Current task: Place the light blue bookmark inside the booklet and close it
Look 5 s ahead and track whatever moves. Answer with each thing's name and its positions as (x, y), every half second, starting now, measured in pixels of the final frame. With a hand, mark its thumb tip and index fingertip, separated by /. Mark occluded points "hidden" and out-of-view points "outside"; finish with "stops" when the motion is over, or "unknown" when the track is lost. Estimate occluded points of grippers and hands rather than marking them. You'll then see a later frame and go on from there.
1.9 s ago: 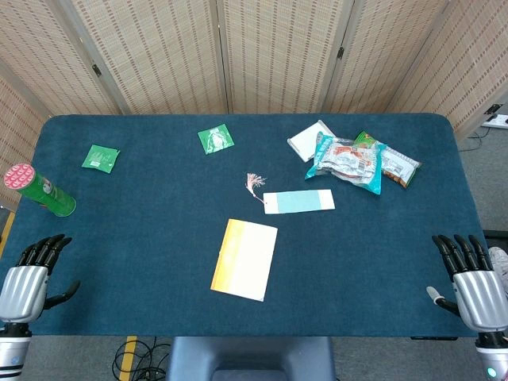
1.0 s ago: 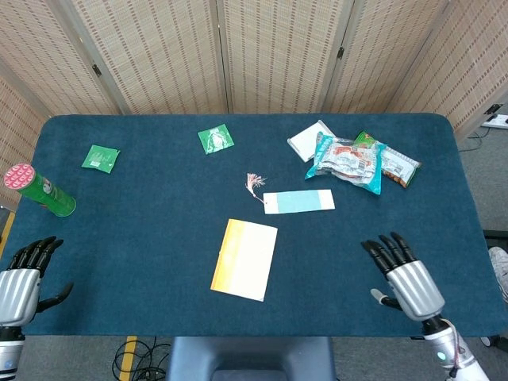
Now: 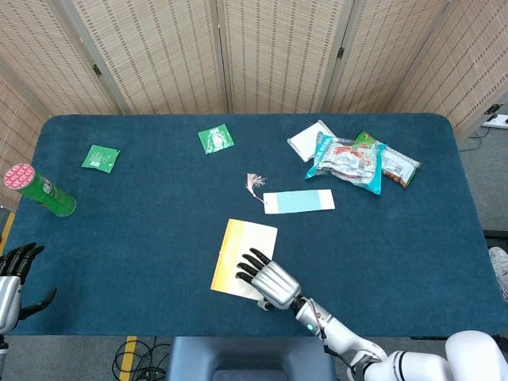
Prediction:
white booklet with yellow spine: (245, 259) (245, 258) (246, 251) (245, 250) (244, 243) (243, 239) (242, 236) (252, 237) (264, 241) (264, 242) (255, 247)
left robot hand: (56, 289)/(44, 248) (53, 290)/(40, 248) (52, 291)/(40, 249) (51, 291)/(38, 250) (50, 291)/(37, 250) (48, 291)/(35, 249) (46, 291)/(34, 249) (47, 290)/(33, 249) (47, 290)/(34, 249) (45, 293)/(31, 252) (41, 294)/(26, 253)
right robot hand: (260, 303)/(236, 275) (254, 300)/(233, 275) (261, 290)/(242, 267) (263, 289)/(245, 266) (262, 281)/(247, 264) (263, 274)/(249, 261) (264, 267)/(250, 256) (276, 264)/(263, 253) (284, 262)/(272, 263) (262, 280)/(250, 290) (240, 290)/(225, 303)

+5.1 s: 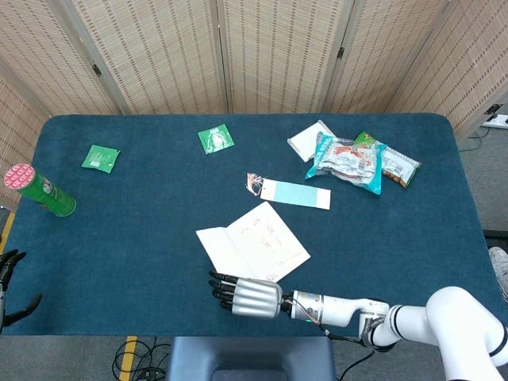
white booklet with yellow spine: (253, 248) (256, 245) (252, 248) (253, 247) (251, 249) (244, 256) stops
left robot hand: (40, 294)/(25, 253) (39, 294)/(24, 253) (38, 294)/(22, 253) (43, 293)/(29, 252) (43, 294)/(29, 253) (40, 297)/(25, 256) (40, 296)/(24, 256) (40, 298)/(24, 257) (37, 300)/(21, 259) (34, 302)/(19, 261) (33, 303)/(18, 262)
right robot hand: (237, 291)/(221, 305) (229, 291)/(194, 287) (256, 274)/(215, 249) (286, 257)/(256, 229) (257, 274)/(228, 253) (257, 273)/(228, 256) (275, 244)/(248, 214) (305, 221)/(287, 183) (307, 211)/(292, 176) stops

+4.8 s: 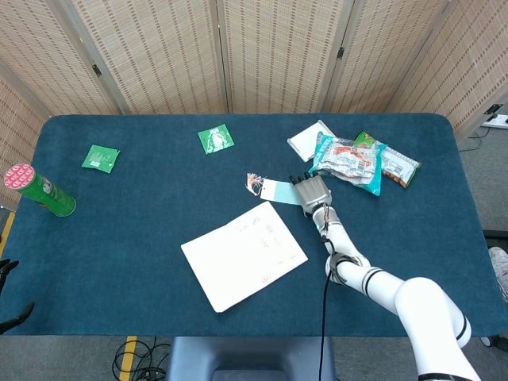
light blue bookmark with tassel: (294, 194) (294, 194) (292, 195) (287, 202) (282, 228) (287, 255) (291, 261) (279, 255) (269, 250) stops
left robot hand: (33, 303)/(18, 262) (33, 303)/(17, 263) (31, 304)/(16, 263) (32, 302)/(17, 262) (36, 300)/(22, 259) (40, 300)/(26, 258) (43, 300)/(31, 258) (43, 301)/(30, 259) (42, 302)/(29, 260) stops
right robot hand: (305, 210)/(290, 177) (303, 209)/(288, 178) (301, 209)/(286, 177) (299, 216)/(279, 183) (296, 237)/(268, 212) (299, 255)/(272, 242) (300, 258)/(277, 253) (286, 254)/(263, 252) (276, 246)/(252, 242) (272, 238)/(244, 228) (263, 230)/(234, 216)

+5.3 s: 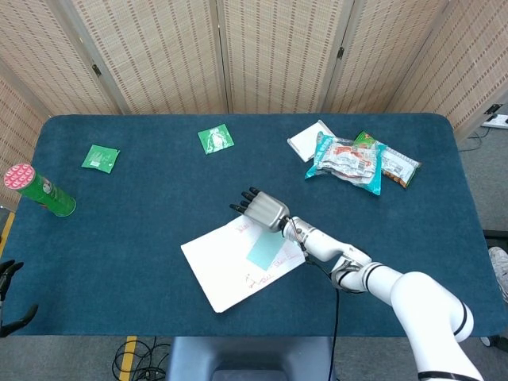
white booklet with yellow spine: (244, 256) (244, 256) (245, 259) (249, 271) (250, 280) stops
light blue bookmark with tassel: (267, 248) (267, 248) (270, 252) (274, 268) (276, 282) (276, 286) (276, 286) (276, 286) (275, 285) (273, 283) (268, 279)
right robot hand: (256, 221)/(230, 206) (256, 221)/(233, 205) (264, 225)/(244, 210) (278, 239)/(257, 225) (287, 253)/(264, 236) (292, 265)/(260, 242) (293, 293)/(253, 266) (292, 294)/(256, 271) (288, 291)/(260, 275) (287, 290)/(260, 275) (279, 280)/(252, 270)

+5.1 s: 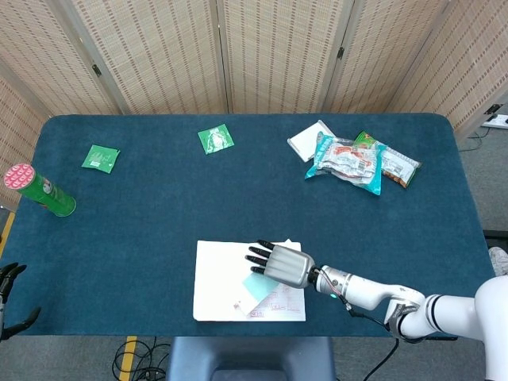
light blue bookmark with tassel: (268, 278) (267, 290) (271, 299) (268, 300) (268, 300) (263, 314) (268, 308) (272, 291) (270, 286) stops
right robot hand: (277, 279)/(251, 269) (274, 286)/(248, 283) (276, 294)/(253, 295) (274, 294)/(250, 298) (274, 295)/(250, 299) (269, 308)/(245, 314) (273, 303)/(250, 309) (276, 285)/(251, 289) (271, 274)/(243, 276) (272, 267)/(244, 266) (273, 261)/(245, 258)

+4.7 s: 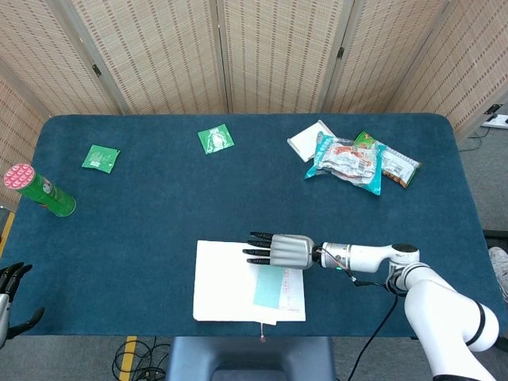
right robot hand: (274, 263)/(247, 260) (272, 260)/(245, 257) (264, 260)/(235, 254) (260, 263)/(227, 258) (254, 307)/(218, 309) (254, 320)/(216, 326) (253, 328)/(214, 336) (249, 326)/(210, 334) (247, 323)/(207, 328) (246, 323)/(206, 327) (262, 307)/(224, 304)

